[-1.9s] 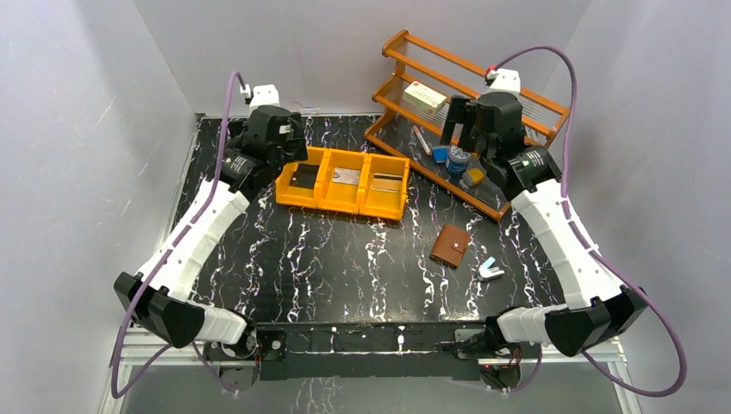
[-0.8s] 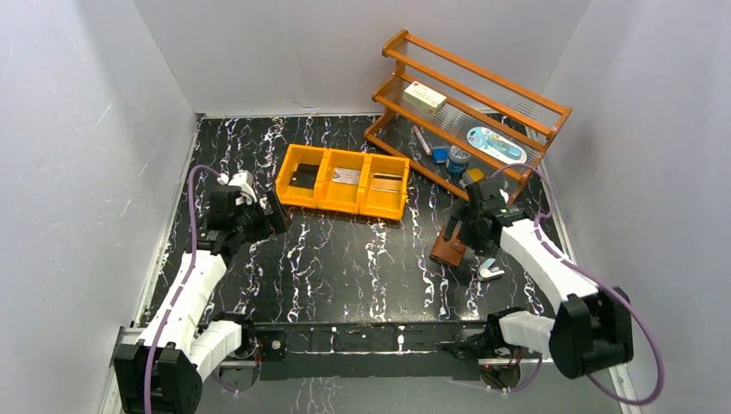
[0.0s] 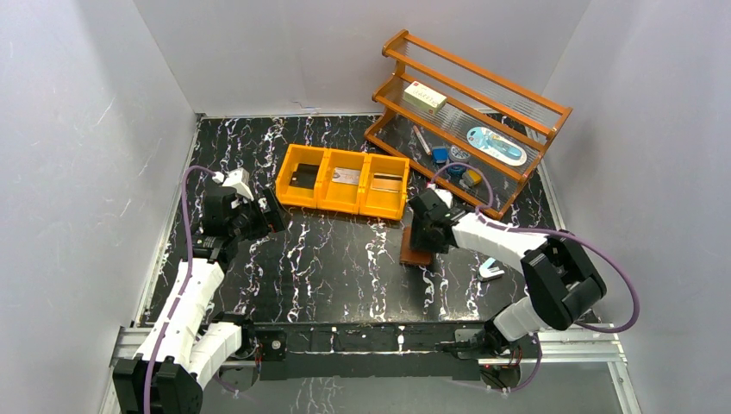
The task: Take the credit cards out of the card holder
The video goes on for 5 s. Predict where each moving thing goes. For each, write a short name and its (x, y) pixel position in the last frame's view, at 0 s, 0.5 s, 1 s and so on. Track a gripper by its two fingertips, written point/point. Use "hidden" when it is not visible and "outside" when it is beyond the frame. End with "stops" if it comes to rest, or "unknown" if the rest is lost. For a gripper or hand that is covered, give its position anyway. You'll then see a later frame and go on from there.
brown leather card holder: (417, 247) (390, 266) (389, 266) (389, 266) (389, 267) (385, 270) (375, 275) (366, 278) (361, 277) stops
left gripper: (282, 230)/(271, 190) (282, 230)/(271, 190) (283, 230)/(272, 190) (285, 230)/(273, 191) (291, 232)/(278, 194) (335, 246)/(323, 214) (345, 265)/(347, 242) (351, 277)/(362, 263) stops
right gripper: (411, 247)/(431, 252) (382, 257)/(401, 257) (384, 256)/(399, 257) (386, 259)/(399, 261) (387, 261)/(397, 263) (387, 263)/(396, 266) (380, 267)/(388, 270) (377, 269)/(383, 273) (379, 268)/(386, 272) (372, 267)/(382, 270) (366, 270)/(377, 273)

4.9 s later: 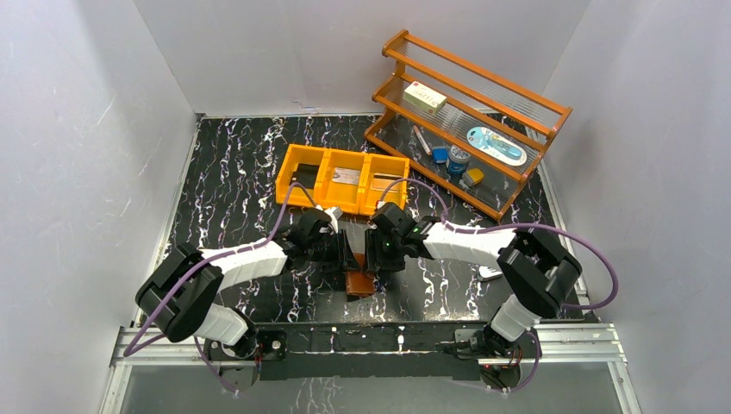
brown leather card holder: (360, 276) (359, 276) (358, 276) (359, 270) (355, 264) (348, 264) (352, 266) (359, 268) stops
left gripper: (347, 273)/(359, 266) (347, 273)/(359, 267) (345, 273)/(357, 268) (339, 265)/(350, 258) (323, 257)/(333, 245) (315, 258)/(327, 242) (326, 261)/(340, 246) (343, 264)/(358, 255) (343, 268)/(359, 264) (341, 272)/(359, 270) (340, 274)/(360, 271)
right gripper: (365, 270)/(377, 273) (371, 271)/(379, 273) (374, 271)/(380, 273) (373, 263)/(379, 266) (364, 255)/(369, 257) (362, 254)/(366, 257) (376, 261)/(381, 264) (395, 269)/(399, 272) stops

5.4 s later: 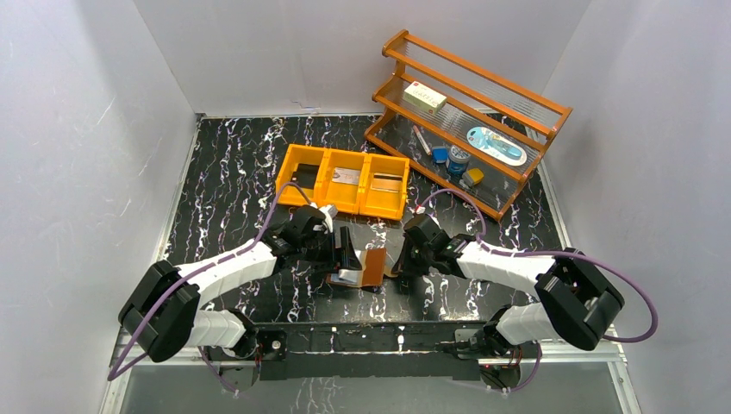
left gripper: (340, 272)/(361, 269) (348, 271)/(372, 268) (357, 275)/(377, 275) (360, 279)/(377, 280) (356, 277)/(372, 278) (349, 271)/(362, 268) (343, 277)/(355, 273) (341, 277)/(350, 272) (339, 276)/(348, 271) stops
right gripper: (392, 271)/(396, 274) (392, 271)/(396, 274) (391, 262)/(397, 267) (384, 255)/(392, 260) (373, 259)/(383, 263) (378, 266)/(387, 270) (378, 265)/(387, 268) (370, 261)/(380, 264) (359, 259)/(370, 262) (357, 261)/(367, 264) (357, 265)/(365, 268)

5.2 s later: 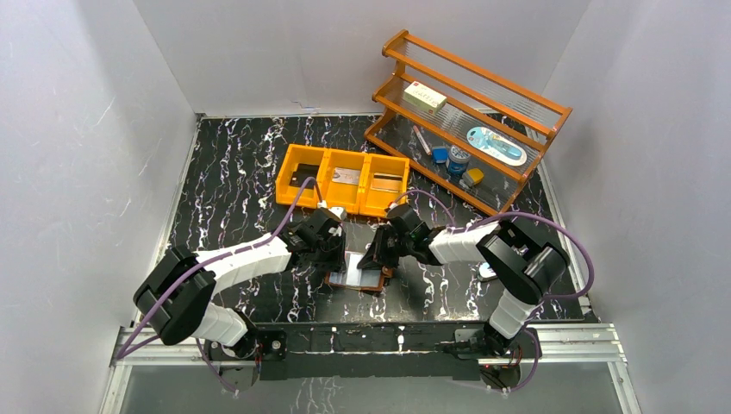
silver card with black stripe: (354, 269) (357, 271) (360, 272) (366, 273) (363, 275) (360, 276) (363, 276) (365, 275) (367, 275) stops
right gripper: (358, 266)/(364, 269) (361, 270)/(368, 272) (364, 271)/(371, 273) (371, 273)/(377, 275) (364, 273)/(371, 276) (360, 273)/(367, 275) (366, 274)/(372, 275) (369, 274)/(375, 276) (370, 274)/(375, 277) (377, 274)/(383, 277) (376, 274)/(382, 276)

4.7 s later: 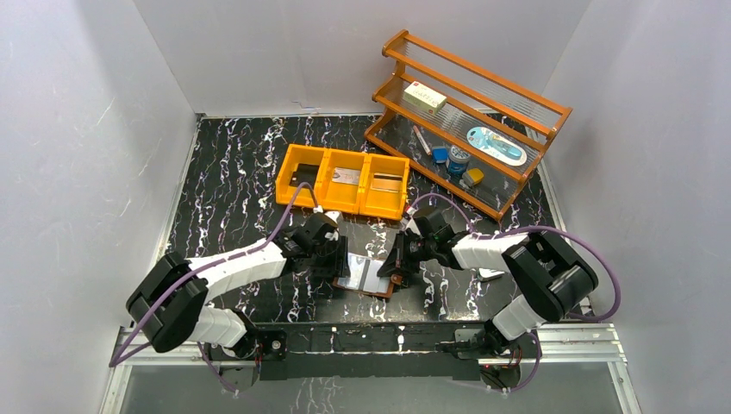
brown leather card holder: (364, 276) (364, 277) (364, 277) (364, 277) (358, 276) (352, 277) stops
silver card with black stripe: (372, 276) (372, 275) (372, 274) (370, 273) (381, 266) (381, 265) (377, 263) (371, 262) (369, 260) stops
left gripper: (338, 279)/(348, 276) (347, 275)/(363, 272) (349, 274)/(366, 271) (348, 274)/(364, 271) (347, 275)/(363, 272) (342, 275)/(357, 271) (344, 261)/(360, 256) (353, 268)/(365, 263) (349, 265)/(361, 262) (347, 263)/(360, 257) (345, 262)/(359, 255)
right gripper: (377, 274)/(383, 277) (376, 274)/(382, 276) (374, 272)/(380, 274) (371, 271)/(377, 273) (383, 263)/(387, 266) (383, 262)/(386, 265) (378, 261)/(381, 264) (373, 258)/(377, 262) (371, 256)/(375, 260) stops

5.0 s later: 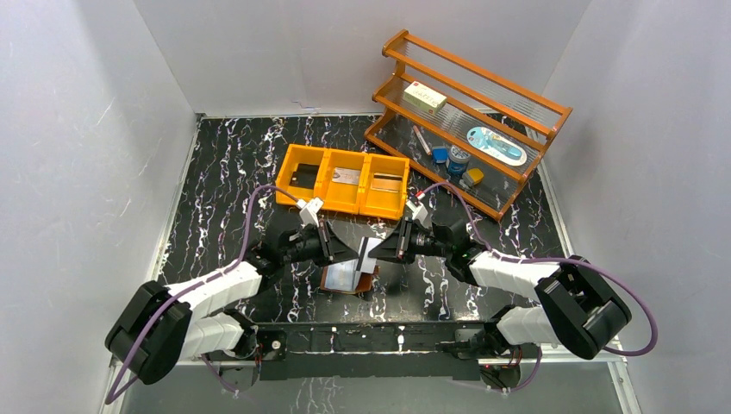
silver card with black stripe: (368, 255) (369, 248) (362, 214) (353, 178) hidden hidden hidden hidden hidden hidden hidden
left gripper: (345, 262)/(359, 255) (340, 260)/(354, 253) (316, 252)/(328, 240) (288, 234)/(280, 198) (283, 233)/(273, 196) (283, 233)/(273, 196) (279, 232)/(266, 195) (273, 231)/(257, 193) stops
right gripper: (368, 253)/(371, 256) (369, 247)/(373, 250) (362, 213)/(366, 216) (352, 177)/(356, 181) (348, 156)/(354, 158) (332, 175)/(338, 177) (330, 184)/(336, 186) (330, 188)/(337, 189) (333, 194)/(341, 193) (335, 200)/(345, 196) (337, 204)/(347, 199)

